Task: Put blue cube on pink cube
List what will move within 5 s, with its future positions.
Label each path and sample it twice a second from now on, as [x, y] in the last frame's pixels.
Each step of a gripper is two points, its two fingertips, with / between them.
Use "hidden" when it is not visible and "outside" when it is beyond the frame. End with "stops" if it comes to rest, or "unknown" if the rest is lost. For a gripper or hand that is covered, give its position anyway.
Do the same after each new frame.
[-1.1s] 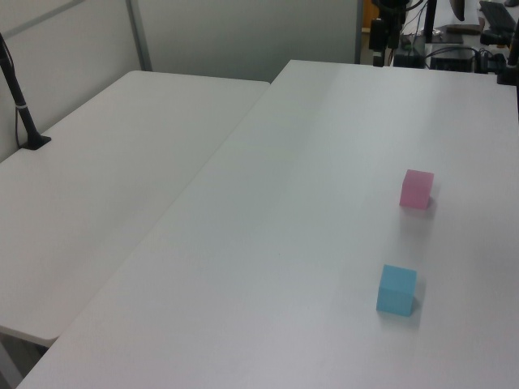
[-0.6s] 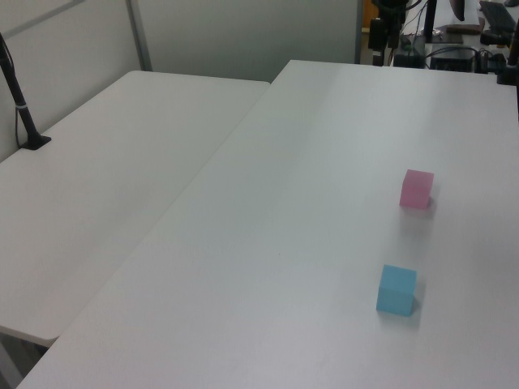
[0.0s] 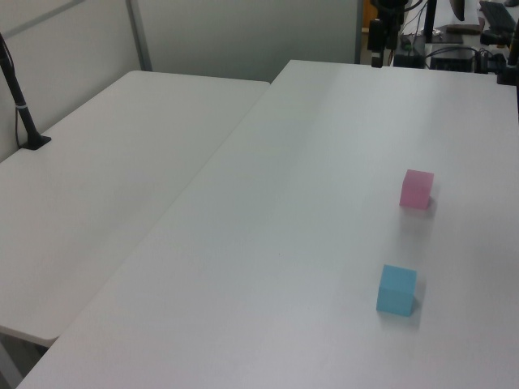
blue cube: [397, 290] [397, 290] [397, 290] [397, 290] [397, 290] [397, 290] [395, 289] [398, 231] [399, 174] [394, 133] [403, 98]
gripper: [391, 51]/[377, 68] [382, 76]/[369, 96] [399, 127]/[389, 151] [408, 182]/[402, 211] [411, 251]/[406, 288] [398, 267]/[392, 302] [393, 278]/[389, 301] [394, 225]/[390, 247] [397, 151]/[392, 169] [390, 122]/[383, 137] [400, 87]/[392, 100]

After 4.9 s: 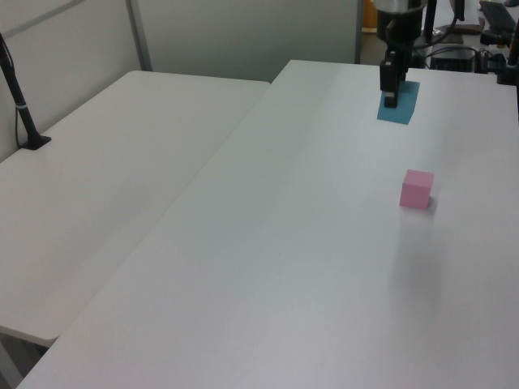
blue cube: [398, 101] [413, 89] [426, 118] [421, 157] [420, 162] [421, 166] stops
gripper: [398, 93]/[391, 106] [413, 82]/[406, 94] [425, 111]/[419, 123] [420, 150]/[414, 163] [420, 154]/[413, 167] [422, 152]/[412, 172] [419, 134]/[408, 155] [420, 61]/[409, 81] [413, 48]/[401, 66] [384, 52]/[371, 69] [380, 52]/[366, 67]

